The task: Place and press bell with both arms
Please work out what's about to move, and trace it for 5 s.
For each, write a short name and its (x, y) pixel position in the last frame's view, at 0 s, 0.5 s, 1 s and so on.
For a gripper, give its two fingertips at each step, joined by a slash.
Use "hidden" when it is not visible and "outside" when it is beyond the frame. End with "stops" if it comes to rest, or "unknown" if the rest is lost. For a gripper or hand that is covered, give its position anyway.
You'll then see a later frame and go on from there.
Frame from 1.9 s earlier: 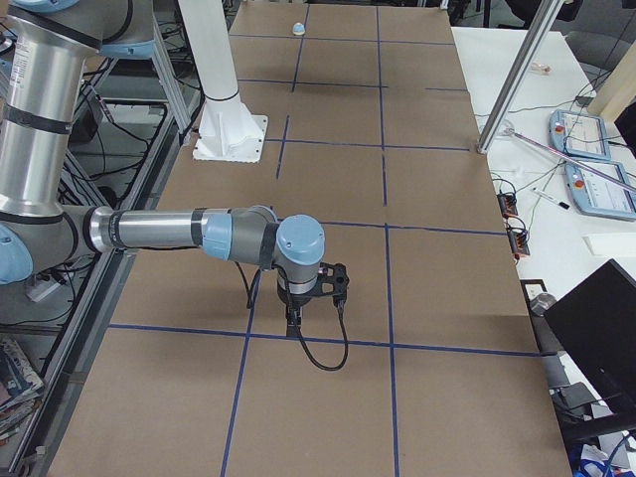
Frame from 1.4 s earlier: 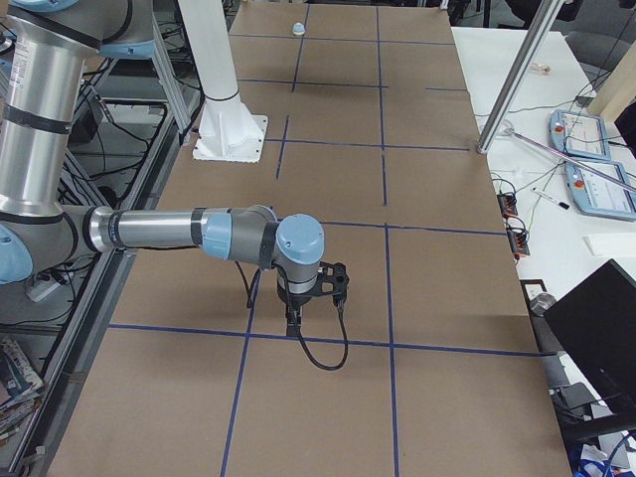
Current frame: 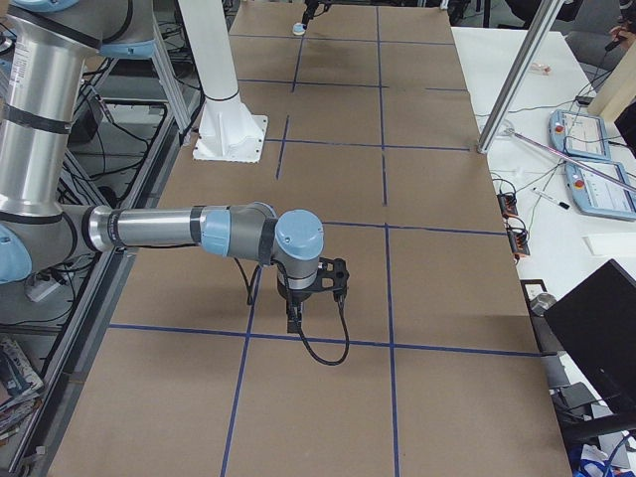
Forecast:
small blue and white bell: (298, 29) (298, 29) (298, 29) (299, 29) (302, 30) (315, 31) (333, 32) (344, 50) (352, 79) (361, 106) (370, 134)
robot's left gripper: (309, 23)/(303, 32) (303, 27)/(296, 36) (300, 28)/(293, 36) (299, 29)/(291, 37) (300, 32)/(294, 38) (315, 28)/(310, 34) (331, 31)/(328, 37) (349, 48)/(347, 54) (350, 78)/(350, 85) (355, 113)/(357, 122) (364, 135)/(367, 145)

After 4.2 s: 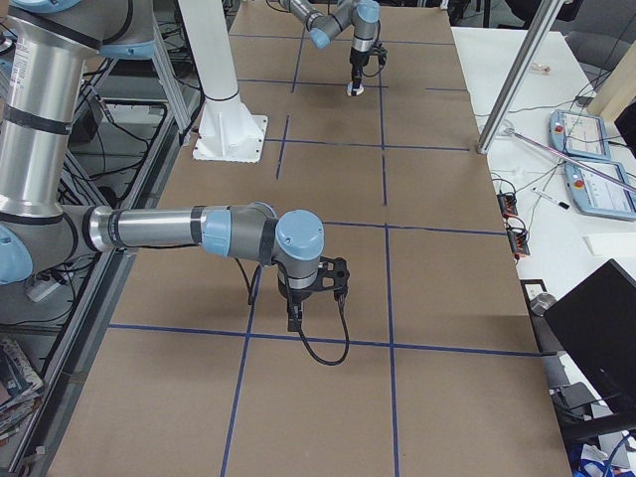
small blue and white bell: (355, 88) (364, 116) (371, 137) (372, 140) (373, 142) (374, 144) (374, 144) (374, 144) hidden hidden hidden
robot's left gripper: (350, 90)/(351, 98) (358, 123)/(360, 132) (365, 137)/(368, 147) (364, 136)/(367, 149) (366, 132)/(370, 145) (373, 109)/(374, 122) (365, 70)/(362, 82) (360, 30)/(355, 42) outside/(345, 7) outside outside
robot's right gripper: (295, 289)/(294, 324) (295, 289)/(294, 324) (295, 289)/(294, 324) (296, 289)/(294, 323) (297, 287)/(296, 322) (305, 282)/(307, 317) (313, 272)/(317, 307) (328, 256)/(332, 288) (351, 216)/(358, 244) (360, 159)/(365, 183) (365, 128)/(368, 147)

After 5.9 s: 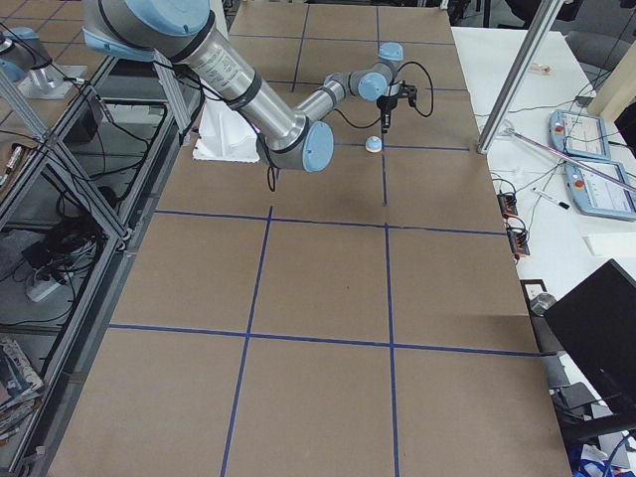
robot's right gripper: (384, 133)/(384, 133) (379, 133)/(379, 133) (375, 136)/(375, 136) (374, 140)/(374, 140) (374, 137)/(374, 137) (381, 126)/(381, 129) (380, 141)/(383, 158) (379, 192)/(390, 213) (339, 281)/(350, 311) (331, 284)/(340, 316) (343, 280)/(344, 312)

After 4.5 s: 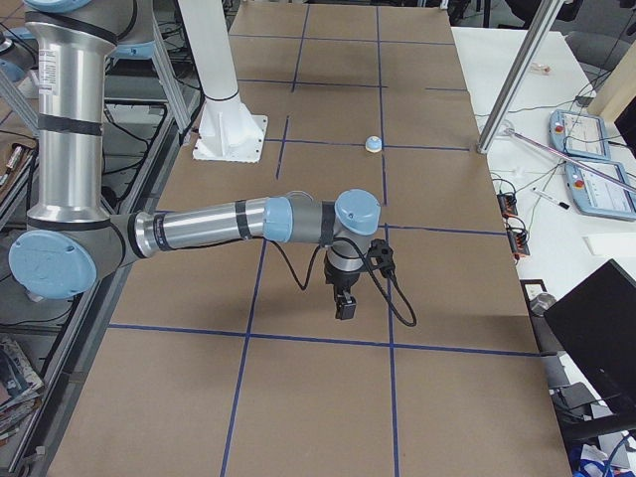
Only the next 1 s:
robot's right gripper: (330, 285)/(339, 316) (342, 280)/(344, 312) (336, 286)/(336, 318)

